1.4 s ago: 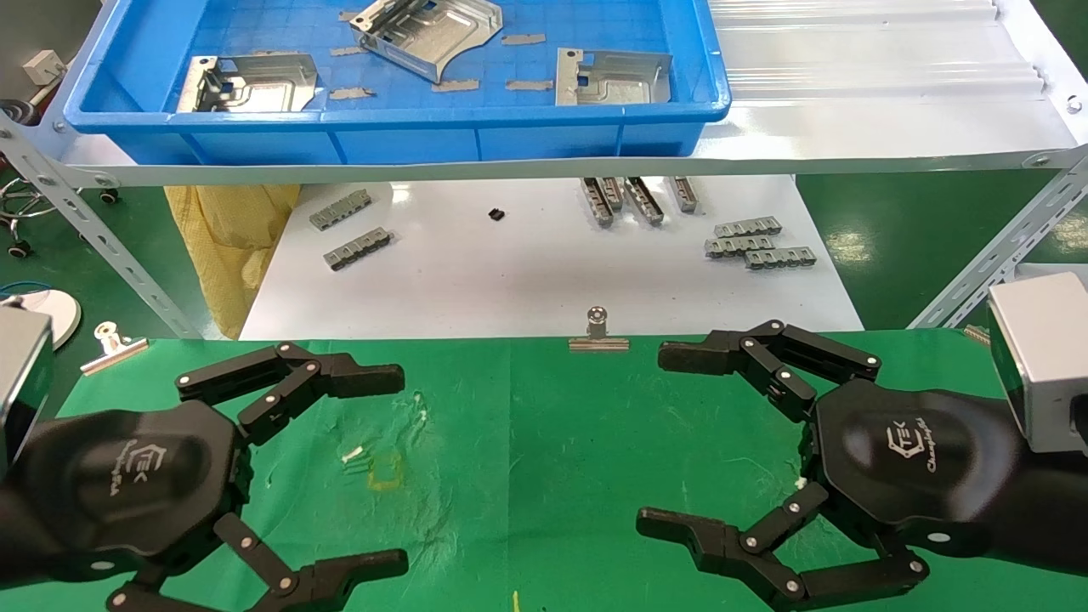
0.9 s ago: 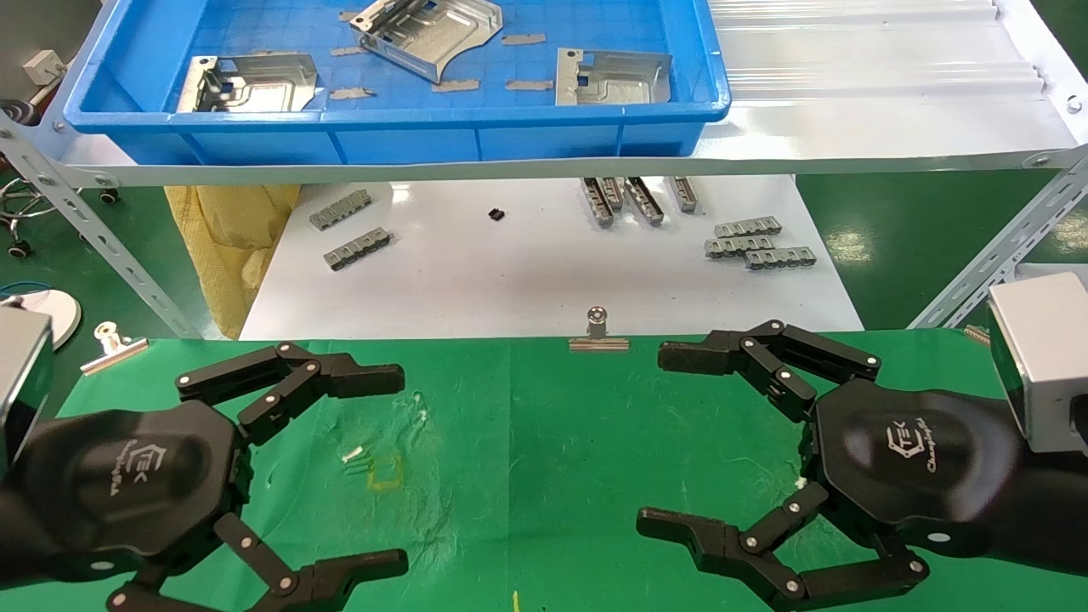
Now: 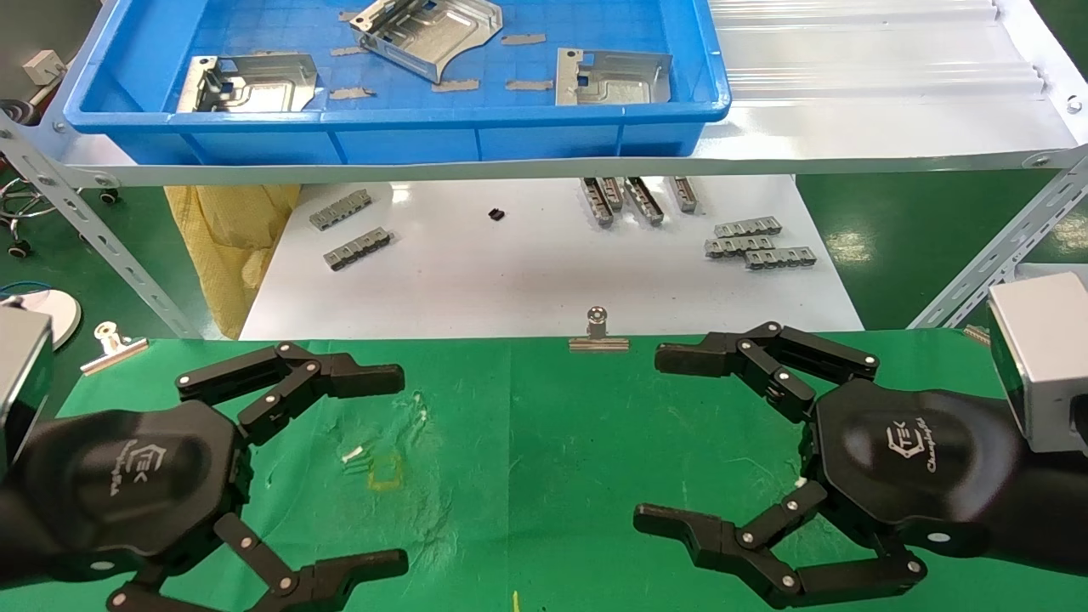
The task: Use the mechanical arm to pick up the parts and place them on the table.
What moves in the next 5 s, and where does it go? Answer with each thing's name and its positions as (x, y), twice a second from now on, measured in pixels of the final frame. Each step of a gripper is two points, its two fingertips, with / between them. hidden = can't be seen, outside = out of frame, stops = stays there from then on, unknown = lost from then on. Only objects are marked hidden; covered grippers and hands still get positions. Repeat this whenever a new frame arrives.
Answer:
large stamped metal bracket: (427, 29) (427, 29) (427, 29) (427, 29) (427, 29) (429, 27) (433, 25) (438, 23) (445, 7) (482, 98) (425, 403)
robot's left gripper: (400, 543)/(398, 394) (400, 543)/(398, 394) (411, 482)/(403, 345) (458, 84)/(409, 18) outside (428, 15)/outside (426, 16)/outside outside outside (464, 39)/(458, 27) (433, 333)/(432, 318)
robot's right gripper: (701, 497)/(706, 373) (689, 478)/(694, 384) (679, 448)/(681, 406) (677, 431)/(678, 421) (677, 429)/(677, 423) (677, 434)/(678, 418) (681, 457)/(684, 399) (694, 486)/(699, 379) (703, 499)/(707, 372) stops

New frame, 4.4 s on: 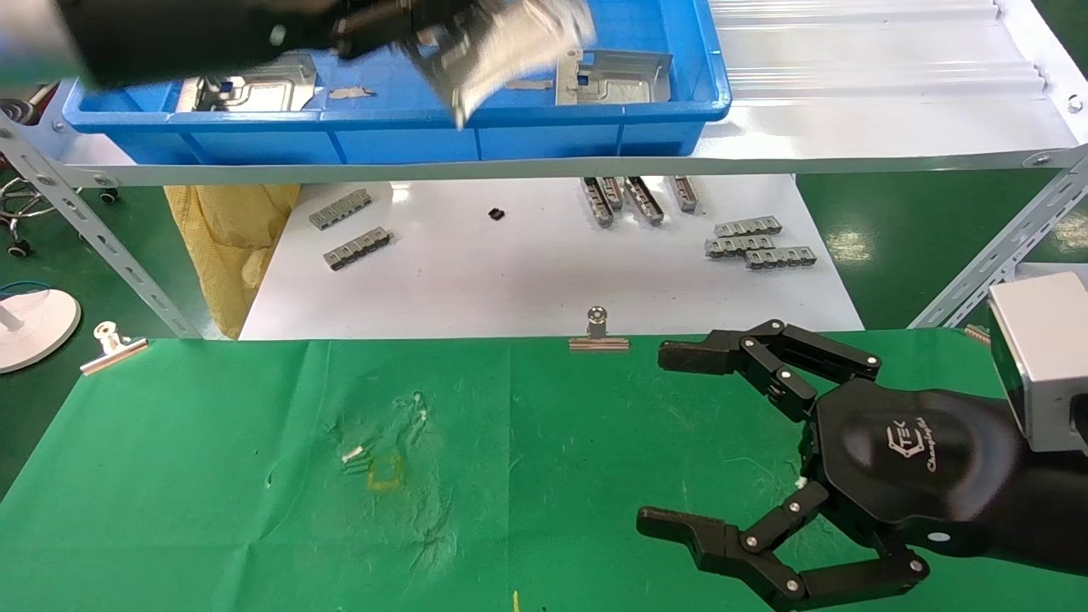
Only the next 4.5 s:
large stamped metal bracket: (493, 37) (436, 342) (392, 475) (386, 467) stops
robot's left gripper: (466, 2)/outside (438, 276)/(436, 262) (407, 432)/(408, 420) (400, 417)/(401, 404) (406, 397)/(404, 367) (408, 396)/(399, 337) (410, 398)/(395, 320) (411, 399)/(392, 313) (406, 427)/(390, 325) (401, 505)/(395, 371)

